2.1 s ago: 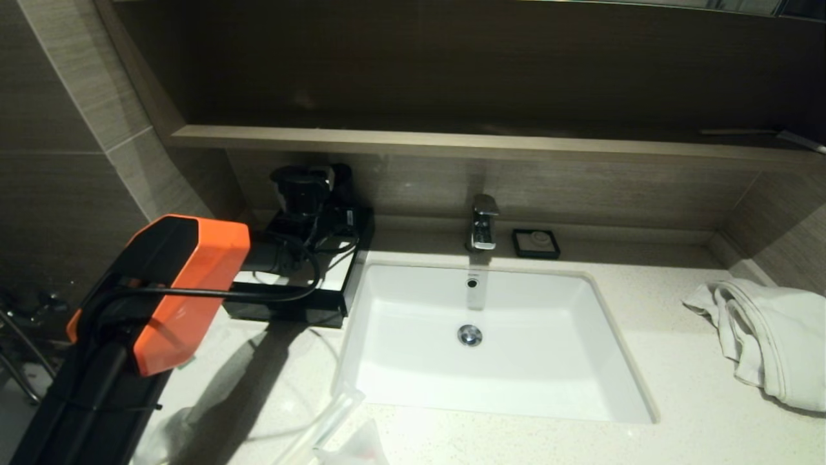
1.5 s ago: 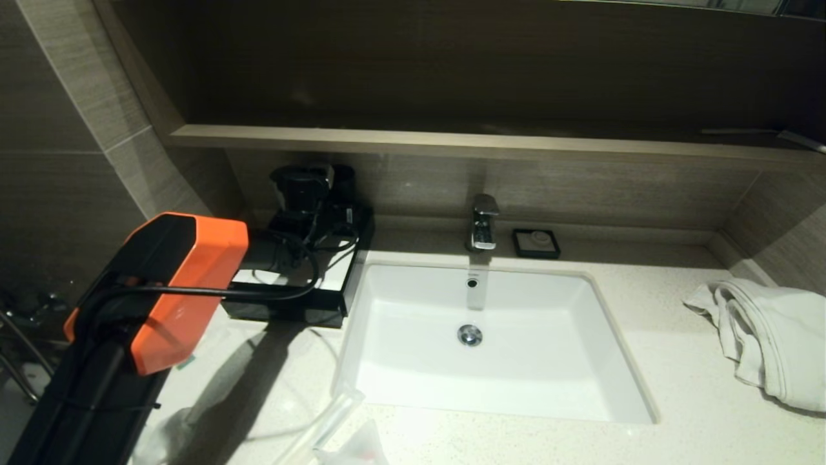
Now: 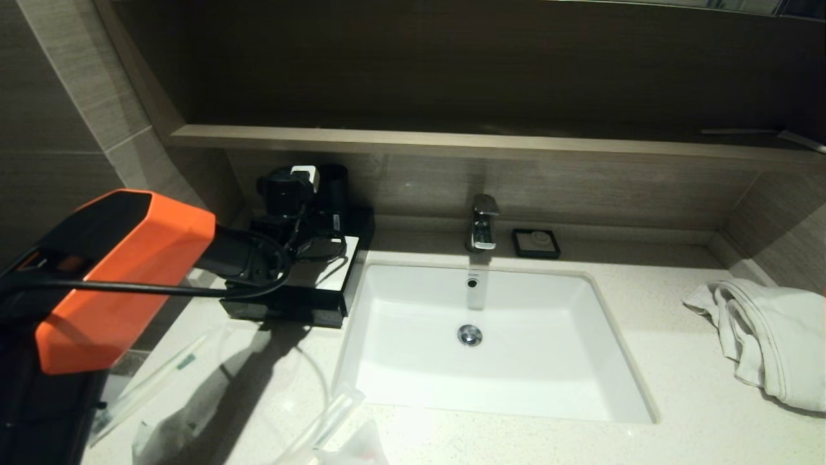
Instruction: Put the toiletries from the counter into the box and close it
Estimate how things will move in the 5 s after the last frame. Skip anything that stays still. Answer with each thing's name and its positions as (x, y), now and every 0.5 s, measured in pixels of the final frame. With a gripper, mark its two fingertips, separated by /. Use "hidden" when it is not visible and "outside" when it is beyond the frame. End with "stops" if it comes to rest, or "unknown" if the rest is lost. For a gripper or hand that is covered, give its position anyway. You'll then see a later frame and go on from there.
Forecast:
robot's left gripper: (329, 212)/(330, 212) (330, 217)/(331, 217) (333, 214)/(334, 214) (333, 215)/(334, 215) (334, 215)/(335, 215) (329, 218)/(331, 218) (299, 221)/(300, 221) (250, 230)/(252, 230) (166, 279)/(168, 279) (103, 346)/(106, 346) (132, 352)/(134, 352)

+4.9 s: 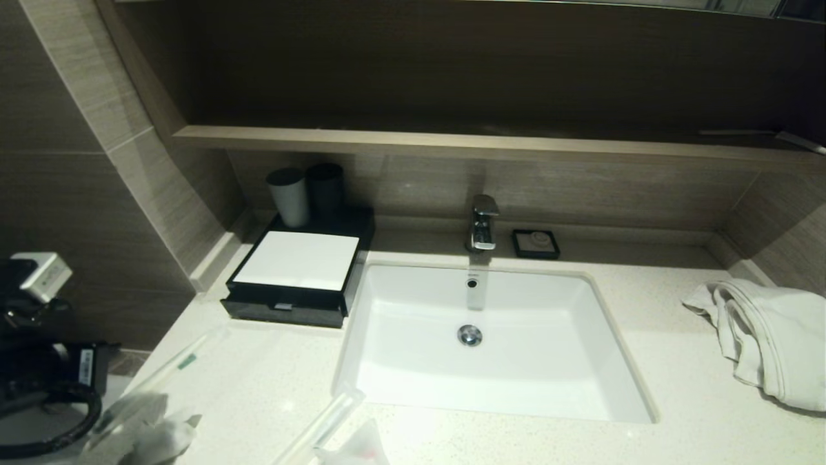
robot's left gripper: (112, 352)/(114, 352) (196, 341)/(198, 342) (243, 329)/(244, 329) (259, 328)/(261, 329) (267, 325)/(268, 325) (271, 322)/(273, 322) (274, 316)/(275, 316) stops

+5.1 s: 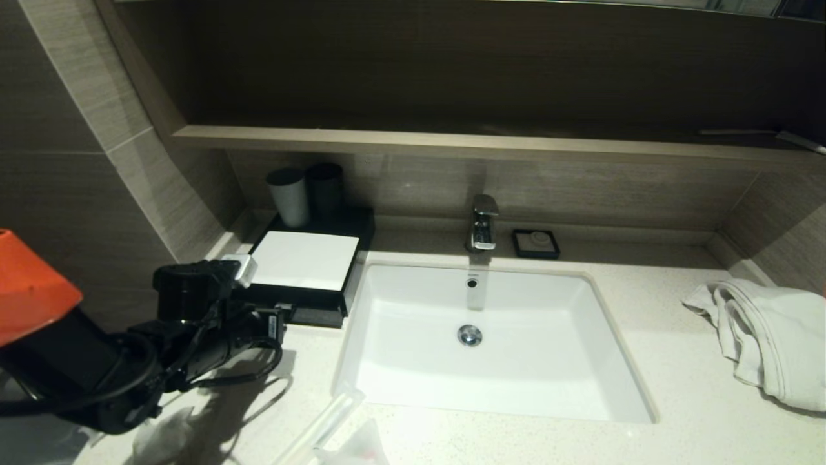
robot's left gripper: (275, 314)/(277, 314) (278, 315)/(279, 315) (278, 313)/(280, 313) (278, 310)/(279, 310) (278, 307)/(279, 307) (280, 305)/(282, 306) (282, 304)/(283, 304) (284, 300)/(286, 300) (285, 300)/(287, 300) (286, 301)/(288, 301) (284, 308)/(285, 308)

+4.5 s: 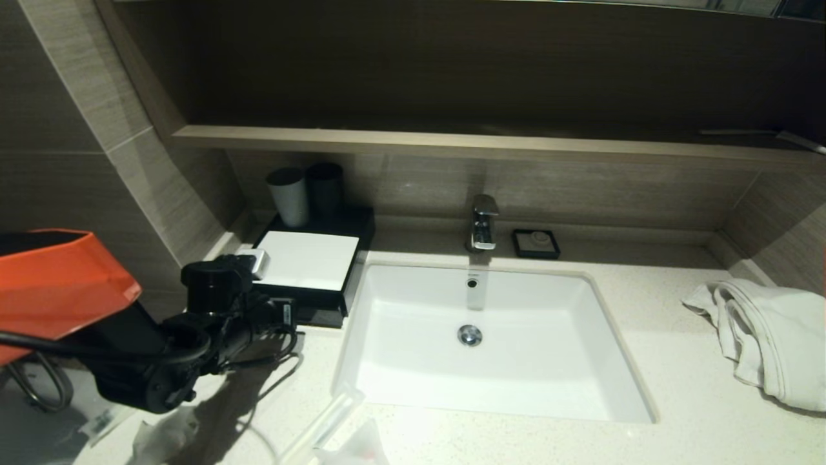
black box drawer: (292, 285) (288, 294) (285, 302) (281, 311) (276, 320) (273, 328) (270, 334) (267, 340) stops
toiletry packet with green label: hidden hidden (286, 305) (283, 314) (279, 323) (277, 329) (275, 334) (272, 340) stops
robot's left gripper: (286, 301)/(288, 301) (283, 309)/(285, 309) (277, 325)/(278, 325) (268, 339)/(269, 339) (261, 346)/(263, 346) (255, 358)/(256, 358) (250, 366)/(251, 366) (247, 377)/(249, 378) (244, 372)/(246, 372) (235, 340)/(237, 340) (166, 336)/(168, 335)

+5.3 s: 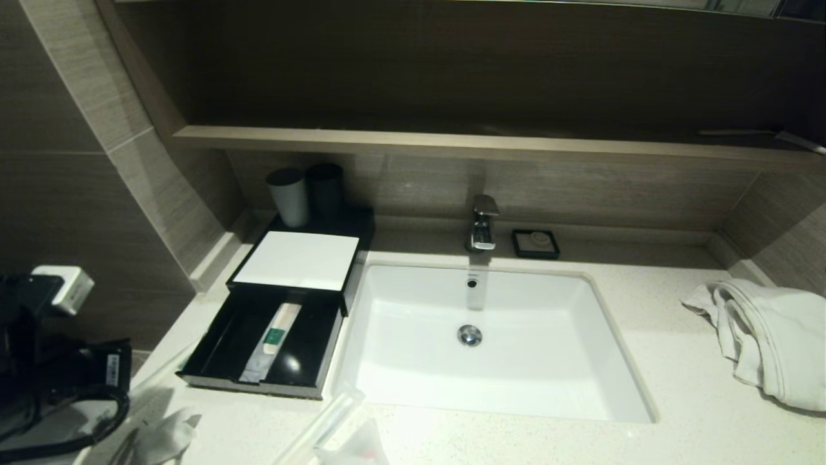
robot's left gripper: (120, 348)/(122, 348) (76, 374)/(78, 374) (80, 390)/(82, 390) (101, 403)/(103, 404) (111, 407)/(113, 408) (110, 404)/(111, 405) (99, 399)/(126, 423) (98, 400)/(134, 433) (98, 403)/(138, 438) stops

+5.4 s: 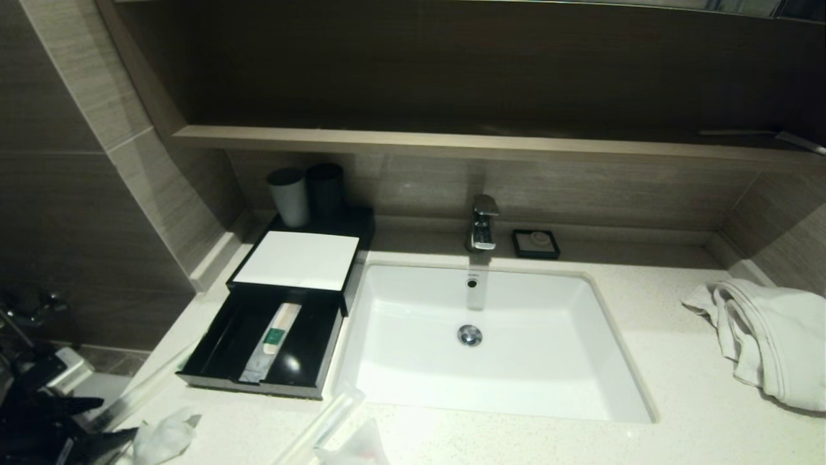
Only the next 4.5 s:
wrapped toothbrush: (155, 381) (156, 383) (150, 380) (136, 360) (140, 342) (165, 340) (196, 342) (223, 347) (235, 351) (251, 346)
robot's left gripper: (103, 409)/(136, 439) (116, 423)/(117, 424) (108, 422)/(109, 422) (92, 403)/(93, 404) (78, 394)/(79, 394) (126, 391)/(127, 391) (164, 385)/(166, 385) (182, 383)/(184, 383) (193, 386)/(194, 386) (216, 373)/(218, 373)

